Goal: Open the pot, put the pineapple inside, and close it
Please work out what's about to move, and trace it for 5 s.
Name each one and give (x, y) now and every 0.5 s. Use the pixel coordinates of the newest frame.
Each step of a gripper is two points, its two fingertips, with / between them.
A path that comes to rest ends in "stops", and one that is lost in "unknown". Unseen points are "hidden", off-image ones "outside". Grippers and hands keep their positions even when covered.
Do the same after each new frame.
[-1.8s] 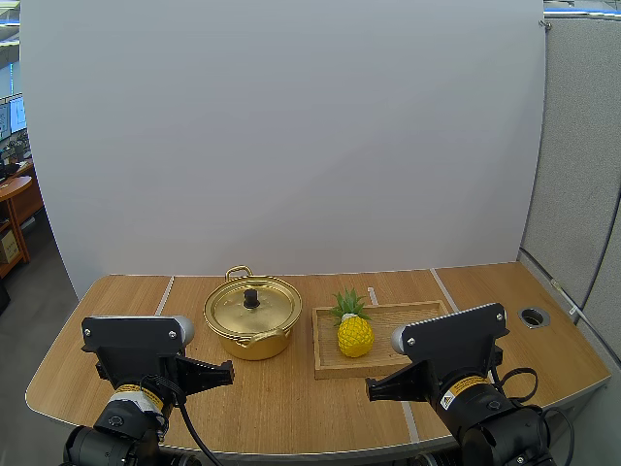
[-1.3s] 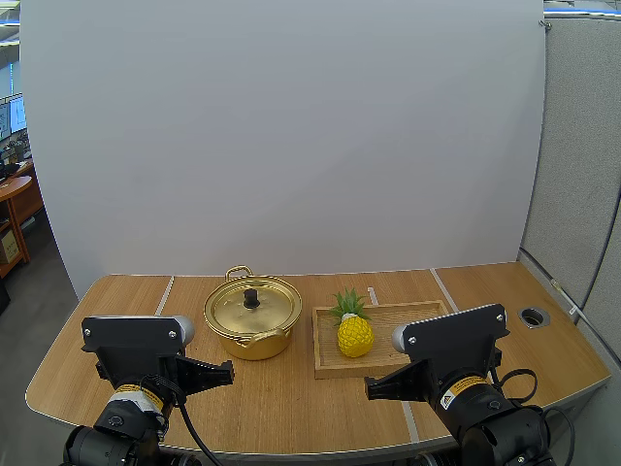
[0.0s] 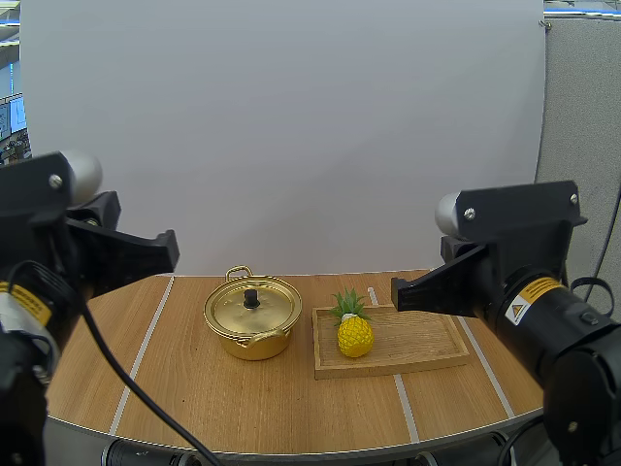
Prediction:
robot's left gripper: (114, 197)/(114, 197) (90, 217)/(90, 217) (142, 229)/(142, 229) (171, 228)/(171, 228) (173, 231)/(173, 231) (147, 229)/(201, 234) (191, 230)/(238, 253) (216, 254)/(250, 275) (238, 265)/(268, 281) (240, 283)/(269, 298) (251, 288)/(262, 293)
robot's right gripper: (450, 243)/(450, 243) (464, 247)/(464, 247) (444, 285)/(444, 285) (426, 302)/(426, 302) (407, 277)/(433, 274) (391, 274)/(444, 268) stops

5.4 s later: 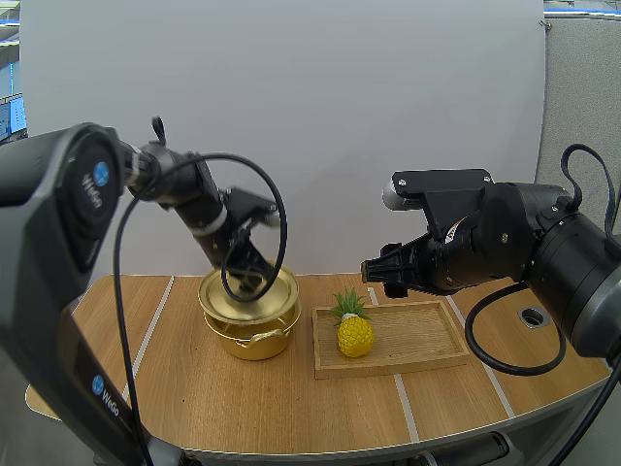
gold pot lid: (248, 292) (227, 136) (184, 3) hidden hidden hidden hidden hidden hidden hidden hidden
robot's left gripper: (250, 271)/(261, 277) (227, 96)/(242, 104) outside outside stops
robot's right gripper: (387, 273)/(440, 268) (387, 273)/(440, 268) (387, 273)/(440, 268) (383, 269)/(436, 264) (359, 262)/(405, 260) (342, 291)/(386, 286) (342, 310)/(385, 305) (336, 314)/(378, 307) (336, 322)/(377, 316) (336, 334)/(376, 327) (336, 340)/(375, 332)

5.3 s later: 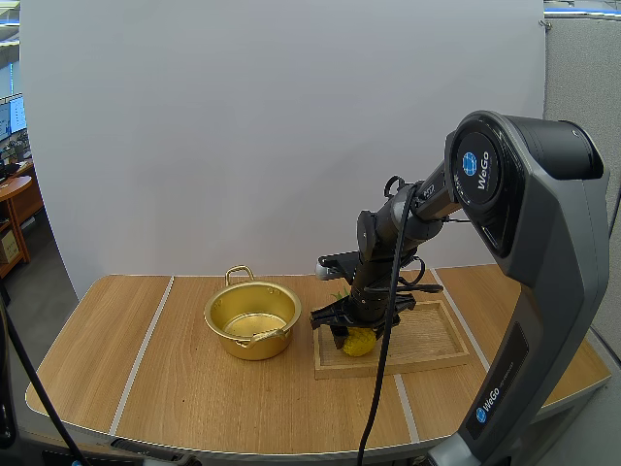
toy pineapple: (355, 327) (331, 265) (266, 245) (249, 280) (252, 307) (253, 313) (253, 319) stops
robot's right gripper: (338, 341)/(374, 333) (313, 281)/(350, 271) (251, 264)/(288, 249) (236, 300)/(269, 284) (242, 326)/(273, 308) (245, 334)/(275, 316) (239, 316)/(274, 296) (245, 228)/(290, 210) (299, 215)/(353, 193) (346, 256)/(400, 231) (360, 322)/(412, 297)

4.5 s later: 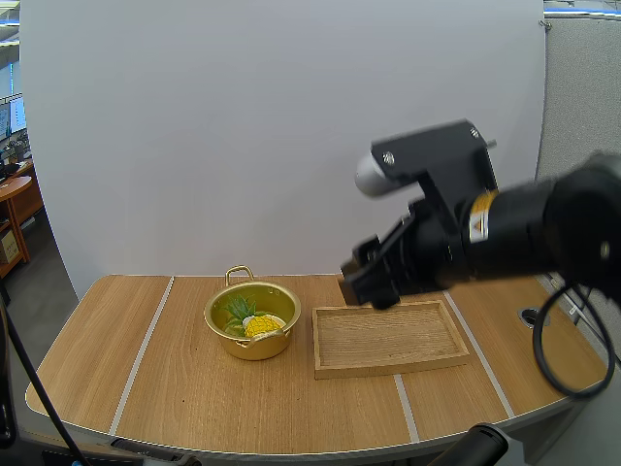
gold pot lid: hidden hidden hidden hidden (160, 0) (193, 31) (234, 140) (249, 242) (253, 274) (251, 291) (251, 299)
robot's left gripper: outside outside outside outside outside outside (238, 115)/(252, 123) (250, 218)/(262, 225) (254, 252)/(265, 258) (253, 270)/(263, 277) (252, 279)/(262, 286)
robot's right gripper: (346, 256)/(400, 231) (360, 322)/(412, 297) (392, 316)/(392, 316) stops

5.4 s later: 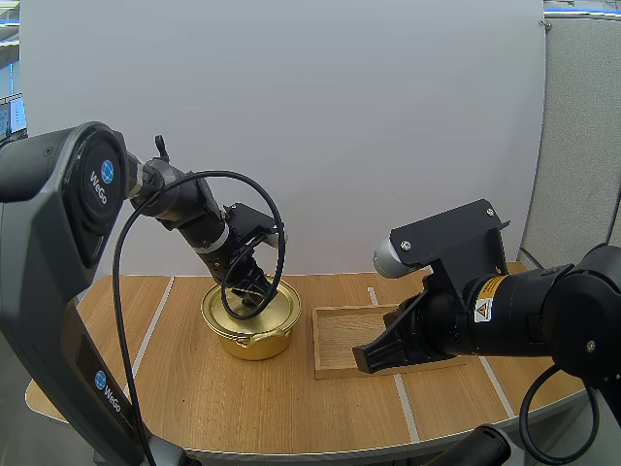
robot's left gripper: (253, 283)/(263, 290) (254, 286)/(265, 293) (248, 280)/(277, 298) (247, 207)/(279, 230) (217, 144)/(265, 183) (182, 154)/(248, 198) (216, 254)/(219, 256) (206, 271)/(207, 271) (136, 214)/(136, 214) (165, 266)/(165, 266) (176, 303)/(176, 303)
robot's right gripper: (394, 317)/(394, 317) (394, 317)/(394, 317) (394, 317)/(394, 317) (395, 318)/(395, 318) (399, 317)/(399, 317) (418, 307)/(418, 307) (438, 299)/(438, 299) (451, 259)/(451, 259) (459, 218)/(459, 218) (430, 278)/(430, 278) (422, 321)/(422, 321)

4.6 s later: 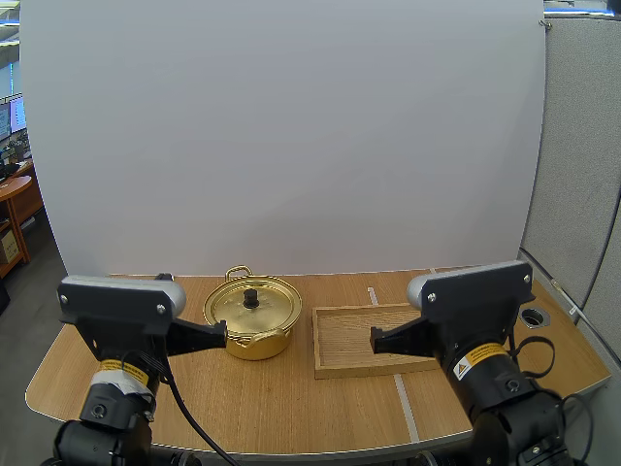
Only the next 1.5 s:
robot's left gripper: (168, 274)/(168, 274) (178, 312)/(178, 312) (181, 334)/(181, 334) (181, 334)/(181, 334)
robot's right gripper: (427, 286)/(427, 286) (421, 328)/(421, 328) (420, 346)/(420, 346) (420, 346)/(420, 346)

